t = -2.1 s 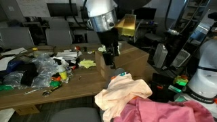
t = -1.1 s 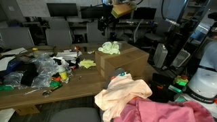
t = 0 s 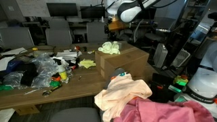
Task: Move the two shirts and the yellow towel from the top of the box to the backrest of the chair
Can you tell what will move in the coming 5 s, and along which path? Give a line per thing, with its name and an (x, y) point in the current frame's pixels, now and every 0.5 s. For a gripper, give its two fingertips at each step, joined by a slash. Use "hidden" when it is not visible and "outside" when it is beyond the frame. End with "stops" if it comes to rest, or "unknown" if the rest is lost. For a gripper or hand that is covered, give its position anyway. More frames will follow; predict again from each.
gripper: (119, 34)/(109, 36) (117, 36)/(107, 38) (115, 36)/(107, 38) (111, 35)/(103, 37) (111, 38)/(104, 40) (111, 44)/(103, 47) (113, 44)/(105, 47) (111, 44)/(106, 46) (109, 44)/(108, 45) (108, 44)/(107, 44) (109, 42)/(108, 42)

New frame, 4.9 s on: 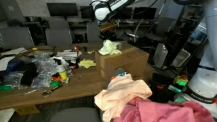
pale yellow towel: (110, 48) (114, 50) (119, 52) (121, 47) (122, 38) (122, 37) (120, 39) (118, 44) (119, 50) (122, 60) (122, 65)
gripper: (107, 42)/(107, 43) (114, 43)/(114, 43) (121, 43)/(121, 43) (122, 33)/(121, 34) (124, 22)/(123, 23) (124, 20)/(124, 20) (122, 20)/(122, 21) (119, 22)/(119, 22) (120, 23)/(120, 24) (123, 33)/(123, 34) (122, 40)/(122, 41)

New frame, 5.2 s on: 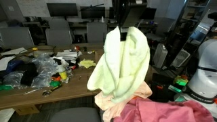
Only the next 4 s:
pale yellow towel: (121, 66) (123, 67) (130, 75) (133, 81) (134, 85) (134, 90) (134, 91) (133, 91) (132, 91)
gripper: (120, 39)/(121, 39) (121, 40)/(122, 41) (129, 51)/(129, 52) (138, 60)/(139, 61) (143, 65)/(143, 66) (143, 65)/(145, 69) (139, 55)/(144, 68) (139, 32)/(138, 45) (151, 25)/(145, 34)

